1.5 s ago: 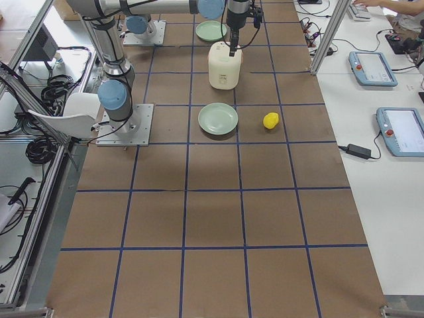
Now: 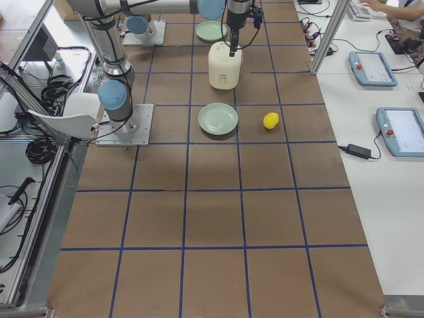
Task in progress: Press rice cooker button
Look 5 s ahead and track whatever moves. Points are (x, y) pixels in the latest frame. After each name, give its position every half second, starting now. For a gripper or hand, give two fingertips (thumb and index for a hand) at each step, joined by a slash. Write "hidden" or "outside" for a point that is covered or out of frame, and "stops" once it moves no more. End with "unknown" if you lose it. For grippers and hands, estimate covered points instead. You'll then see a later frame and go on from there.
robot gripper: (232, 56)/(233, 55) (232, 56)/(232, 54) (230, 48)/(231, 47) (225, 48)/(226, 47) (223, 55)/(224, 55) (223, 57)/(224, 57) (223, 58)/(225, 58) (223, 59)/(224, 59) (223, 60)/(224, 60) (223, 60)/(224, 60) (227, 56)/(228, 56)
human hand: (368, 1)/(361, 1) (367, 13)/(360, 18) stops

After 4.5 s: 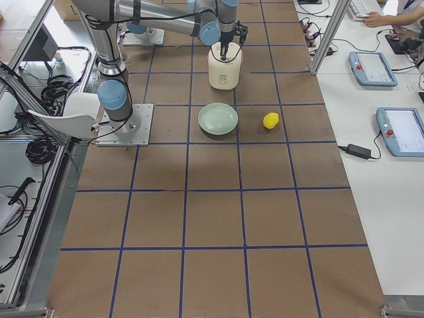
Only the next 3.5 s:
cream rice cooker lid: (225, 52) (226, 45) (226, 37) (227, 32) (227, 30) stops
robot gripper: (223, 60)/(224, 60) (227, 56)/(228, 55) (232, 52)/(233, 51) stops

